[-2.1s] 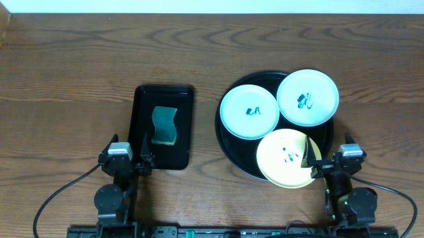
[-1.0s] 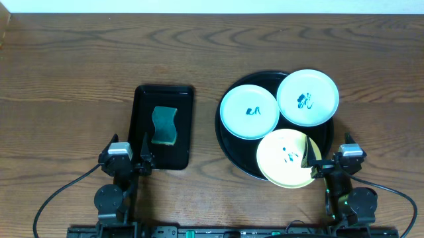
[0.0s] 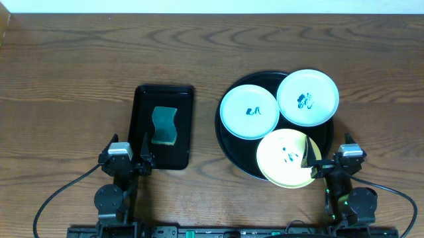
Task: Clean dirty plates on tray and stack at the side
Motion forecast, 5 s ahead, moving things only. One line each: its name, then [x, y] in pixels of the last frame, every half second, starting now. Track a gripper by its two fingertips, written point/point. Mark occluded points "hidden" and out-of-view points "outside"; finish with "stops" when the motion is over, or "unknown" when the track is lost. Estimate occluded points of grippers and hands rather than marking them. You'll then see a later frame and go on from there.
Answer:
green and yellow sponge: [164, 126] [164, 126] [164, 126] [164, 126] [164, 126] [164, 126] [164, 126] [163, 126] [162, 126] [158, 123] [153, 128]
robot's left gripper: [116, 135]/[145, 134] [116, 135]/[144, 134] [116, 137]/[144, 135] [119, 138]/[146, 136] [118, 130]/[145, 128] [118, 124]/[146, 121] [122, 97]/[149, 96] [151, 120]/[173, 120] [159, 128]/[168, 128] [148, 122]/[164, 122] [147, 123]/[165, 123]
robot's right gripper: [307, 136]/[343, 134] [307, 136]/[343, 134] [307, 136]/[342, 135] [307, 137]/[342, 136] [300, 124]/[334, 122] [287, 118]/[318, 111] [285, 115]/[314, 107] stops

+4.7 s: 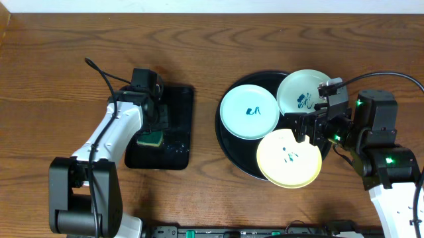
green and yellow sponge: [153, 128] [153, 128] [153, 128] [153, 128] [159, 126] [164, 123] [166, 123] [166, 123] [166, 122] [197, 100] [235, 102]
light blue plate: [250, 112] [250, 112] [250, 112] [250, 112] [250, 112] [250, 112] [247, 113] [244, 114] [240, 116] stops
robot's left gripper: [147, 123]/[165, 123] [142, 123]/[160, 124] [139, 124]/[157, 123] [150, 126]/[152, 126] [161, 119]/[162, 119] [166, 121]/[167, 120] [166, 121]/[167, 121] [166, 121]/[167, 121] [166, 120]/[167, 120] [204, 89]/[206, 89] [235, 97]/[237, 97]
robot's right gripper: [286, 115]/[313, 107] [285, 115]/[313, 107] [285, 116]/[313, 107] [286, 116]/[313, 108] [280, 113]/[305, 106] [262, 107]/[278, 103] [266, 118]/[279, 118] [271, 120]/[281, 122] [267, 118]/[267, 118] stops

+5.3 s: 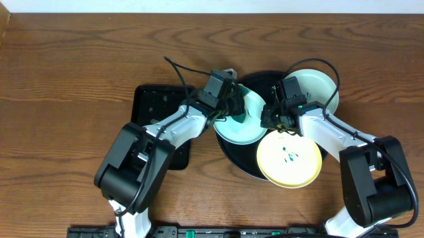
green and yellow sponge: [238, 104] [246, 113] [246, 115] [237, 101] [249, 100] [245, 106] [241, 119] [245, 120] [233, 118] [204, 115] [180, 115]
light blue plate: [241, 116] [242, 119] [242, 119] [241, 116] [242, 118] [242, 120] [241, 124] [242, 128] [240, 125] [239, 120] [243, 117]
yellow plate: [289, 158] [289, 158] [290, 158] [290, 158] [290, 158] [291, 158] [293, 158] [297, 157] stops
robot's left gripper: [241, 100]/[243, 100] [251, 110]/[253, 110] [247, 111]/[249, 111] [236, 97]/[238, 97] [250, 88]/[252, 88] [246, 104]/[248, 104] [243, 104]/[246, 104] [246, 110]/[248, 110] [234, 111]/[236, 111] [204, 118]/[206, 118] [170, 109]/[173, 109]

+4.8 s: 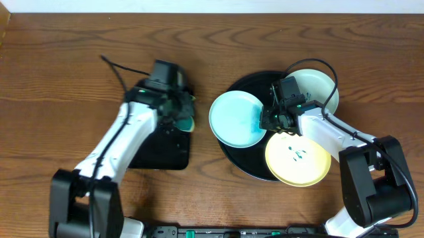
green and yellow sponge: [184, 113] [173, 117] [166, 119] [166, 120] [166, 122] [166, 125] [164, 127] stops
light blue plate: [238, 119] [252, 115] [264, 111] [271, 101] [270, 88] [268, 84] [268, 84] [269, 83] [276, 83] [306, 87] [348, 84]
robot's left gripper: [181, 108]/[184, 108] [166, 116]/[168, 115] [164, 115]/[166, 115] [164, 117]/[167, 117] [163, 120]/[166, 120] [155, 124]/[171, 122] [162, 125]/[164, 125] [154, 127]/[171, 125] [162, 127]/[164, 127] [155, 127]/[170, 126] [162, 127]/[164, 127]
robot's right gripper: [265, 121]/[265, 121] [279, 115]/[279, 115] [293, 104]/[293, 104] [299, 92]/[299, 92] [289, 76]/[289, 76] [290, 75]/[290, 75] [291, 74]/[291, 74] [292, 72]/[292, 72] [295, 72]/[295, 72] [329, 82]/[329, 82] [381, 99]/[381, 99]

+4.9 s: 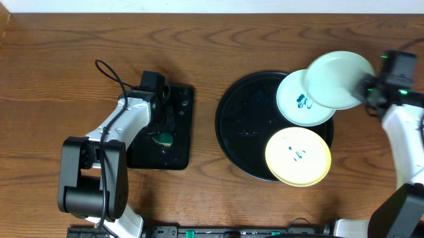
light blue plate: [340, 80] [380, 101] [374, 116] [366, 117] stops
yellow plate: [298, 157] [298, 157] [298, 157] [298, 157] [298, 157] [291, 154] [276, 141] [263, 131] [259, 130] [255, 129] [254, 129]
robot's right gripper: [371, 93]/[371, 93] [409, 120]/[409, 120] [401, 131]/[401, 132] [366, 129]/[376, 140] [341, 151]/[351, 161] [320, 164]/[321, 164] [306, 157]/[306, 157] [289, 134]/[289, 134] [277, 135]/[283, 137] stops

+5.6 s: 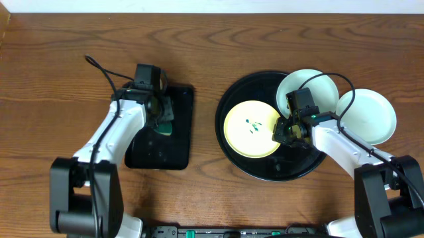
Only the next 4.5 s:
green and yellow sponge: [162, 116] [164, 118] [182, 127] [193, 117] [192, 122] [223, 100] [258, 114] [250, 122] [249, 110] [262, 98]
black rectangular tray: [160, 127] [160, 127] [160, 127] [172, 126] stops
robot's left gripper: [160, 114]/[162, 114] [164, 117]/[165, 117] [181, 125]/[183, 125] [193, 114]/[195, 114] [192, 120]/[194, 120] [224, 97]/[226, 97] [258, 110]/[260, 111] [251, 120]/[253, 121] [249, 108]/[251, 108] [261, 96]/[263, 97]

